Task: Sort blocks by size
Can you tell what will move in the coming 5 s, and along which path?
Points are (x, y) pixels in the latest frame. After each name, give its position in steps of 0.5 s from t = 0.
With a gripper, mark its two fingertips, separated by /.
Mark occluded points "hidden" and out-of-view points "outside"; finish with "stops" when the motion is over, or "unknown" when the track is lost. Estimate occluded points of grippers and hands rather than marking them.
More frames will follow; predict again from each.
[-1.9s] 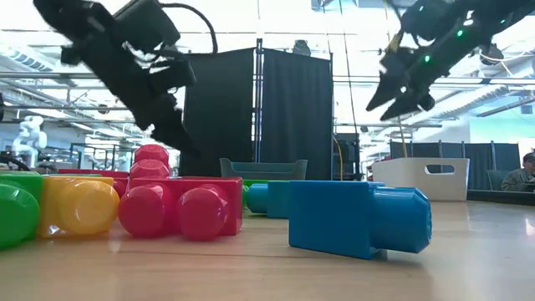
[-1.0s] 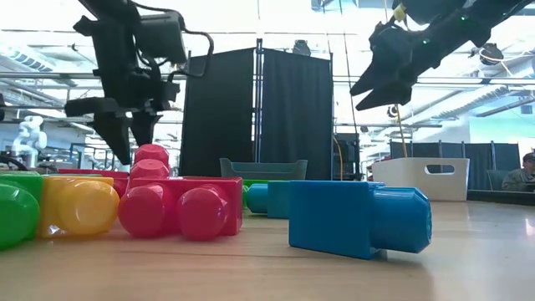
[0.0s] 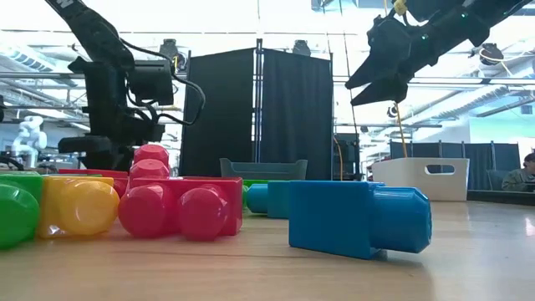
small red one-stud block: hidden hidden (205, 125) (234, 110) (260, 99) (275, 88) (280, 84) (284, 97) (287, 110) (283, 127) (273, 147)
robot's left gripper: (124, 192)/(115, 197) (155, 177)/(152, 177) (197, 132)/(196, 123) (218, 135)/(217, 123) (254, 117)/(253, 103) (272, 101)/(269, 85) (275, 104)/(272, 89) (259, 119)/(257, 101) (241, 103)/(241, 91) (232, 120)/(231, 110) (215, 147)/(213, 140)
robot's right gripper: (345, 87)/(350, 103) (312, 100)/(313, 112) (294, 107)/(286, 97) (274, 88)/(268, 80) (275, 85)/(265, 78) (280, 94)/(270, 88) (278, 93)/(273, 91) (278, 103)/(275, 102) (283, 113)/(284, 114) (282, 140)/(285, 141) (268, 154)/(273, 155)

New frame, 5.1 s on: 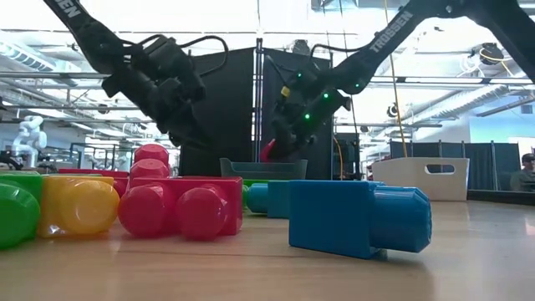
small red one-stud block: (271, 150) (280, 152) (337, 125) (386, 120) hidden hidden hidden hidden hidden hidden hidden
robot's left gripper: (212, 152)/(210, 145) (212, 153)/(210, 146) (213, 152)/(211, 146) (214, 152)/(210, 147) (213, 154)/(210, 150) (214, 154)/(211, 150) (206, 156)/(199, 151) (204, 149)/(199, 145) (211, 146)/(210, 141) (215, 130)/(207, 121) (222, 102)/(209, 92)
robot's right gripper: (267, 157)/(272, 157) (279, 158)/(283, 158) (340, 131)/(342, 131) (390, 128)/(391, 127) (415, 157)/(416, 155) (406, 165)/(409, 162) (399, 127)/(404, 126) (381, 87)/(383, 93) (372, 93)/(372, 100) (375, 73)/(363, 90) (362, 87)/(343, 102)

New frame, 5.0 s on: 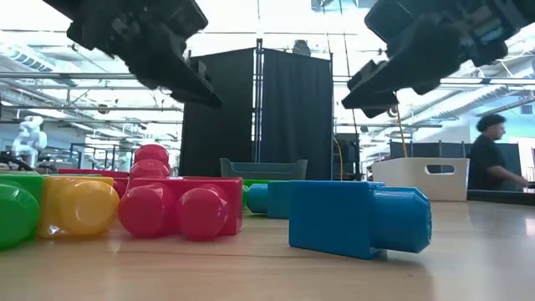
blue one-stud block: (359, 218) (359, 218) (359, 218) (359, 218) (371, 212) (392, 209) (396, 204) (394, 201) (396, 205) (395, 199) (392, 134)
robot's left gripper: (222, 102)/(209, 92) (222, 36)/(203, 11) (229, 55)/(201, 28) (208, 93)/(174, 66) (197, 94)/(164, 69) (200, 93)/(171, 68) (202, 93)/(174, 67) (203, 93)/(176, 69) (204, 94)/(177, 70) (200, 104)/(174, 85) (201, 105)/(176, 87)
robot's right gripper: (362, 87)/(343, 102) (355, 82)/(338, 105) (334, 97)/(327, 120) (305, 123)/(316, 147) (322, 187)/(332, 197) (365, 212)/(358, 214) (351, 190)/(348, 183) (375, 167)/(363, 157) (362, 171)/(377, 168) (369, 210)/(377, 204) (370, 132)/(374, 129)

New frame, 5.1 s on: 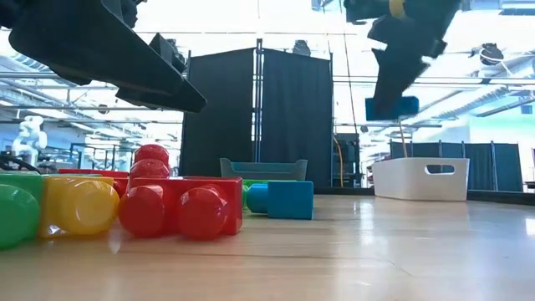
blue one-stud block: (392, 108) (403, 102) (408, 149) hidden hidden hidden hidden hidden hidden hidden hidden
yellow one-stud block: (79, 206) (79, 206) (79, 206) (79, 206) (79, 206) (79, 206) (79, 206) (79, 206) (79, 206) (79, 206) (91, 204)
robot's left gripper: (201, 105)/(176, 87) (193, 126)/(170, 115) (200, 134)/(183, 128) (213, 153)/(203, 154) (209, 163)/(193, 161) (179, 150)/(165, 147) (122, 163)/(106, 163) (67, 179)/(49, 184) (52, 162)/(10, 156) (77, 135)/(31, 116) (82, 197)/(38, 197)
robot's right gripper: (376, 112)/(380, 109) (394, 106)/(400, 104) (398, 150)/(405, 149) (400, 157)/(410, 153) (376, 119)/(383, 123) (328, 61)/(327, 78) (257, 103)/(257, 114) (164, 93)/(171, 103) (104, 127)/(115, 131) (129, 157)/(130, 155) (74, 118)/(95, 128)

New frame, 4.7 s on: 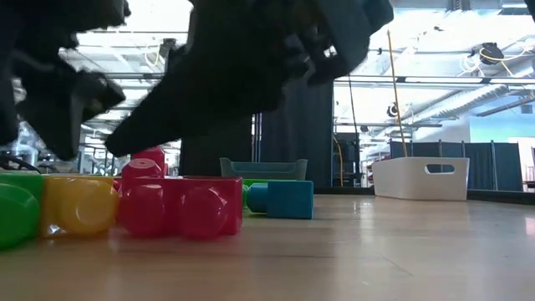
yellow one-stud block: (79, 206) (103, 203) (149, 200) (192, 199) (196, 199) (201, 198) (236, 150) (297, 104) (345, 105) (386, 121) (410, 136)
red two-stud block: (181, 207) (197, 207) (248, 207) (248, 207) (252, 207) (278, 212) stops
red stepped block: (145, 183) (158, 184) (188, 185) (223, 185) stops
blue two-stud block: (281, 200) (282, 200) (295, 200) (334, 200) (341, 200) (368, 200) stops
long red block: (117, 196) hidden (157, 196) stops
long green block: (255, 196) (255, 196) hidden (272, 196) (274, 196) hidden hidden hidden hidden hidden hidden
robot's left gripper: (66, 164)/(10, 150) (117, 187)/(89, 185) (122, 185)/(97, 183) (127, 179)/(104, 174) (133, 178)/(114, 175) (133, 178)/(114, 175) (133, 175)/(117, 175) (125, 168)/(106, 169) (134, 149)/(124, 153) (176, 113)/(176, 115) (225, 129)/(228, 130)
robot's right gripper: (113, 141)/(117, 141) (73, 177)/(103, 169) (117, 195)/(141, 178) (183, 171)/(204, 166) (171, 197)/(208, 199) (192, 204)/(211, 202) (217, 138)/(228, 141) (301, 104)/(307, 103) (353, 114)/(357, 110) (395, 130)/(400, 128) (406, 139)/(413, 136)

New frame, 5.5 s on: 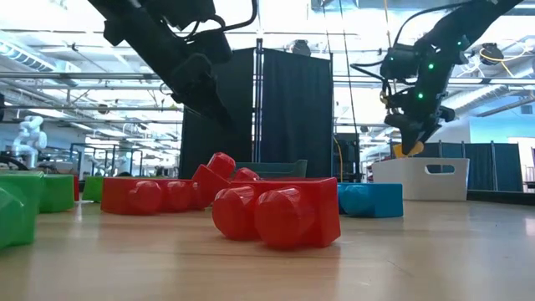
red stepped block: (223, 184) (223, 184) (223, 184) (223, 184) (223, 184) (223, 184) (210, 184) (192, 184) (156, 185) stops
blue two-stud block: (368, 200) (368, 200) (368, 200) (368, 200) (368, 200) (358, 200) (334, 200) (315, 201) stops
long red block: (154, 196) (154, 196) (154, 196) (154, 196) (154, 196) (154, 196) (148, 196) (138, 196) (102, 196) stops
long green block: hidden hidden hidden hidden hidden hidden hidden (249, 199) (221, 201) stops
robot's left gripper: (232, 129)/(234, 128) (226, 134)/(230, 132) (224, 135)/(227, 133) (230, 132)/(234, 129) (227, 159)/(230, 160) (235, 161)/(238, 161) (236, 160)/(239, 160) (240, 156)/(245, 155) stops
robot's right gripper: (405, 154)/(412, 152) (398, 155)/(411, 151) (352, 128)/(359, 131) (339, 133)/(341, 143) (354, 176)/(359, 190) (346, 169)/(349, 186) (325, 166)/(326, 173) (308, 189)/(309, 195) (293, 183)/(293, 183) (300, 115)/(298, 120) (312, 163)/(304, 176)

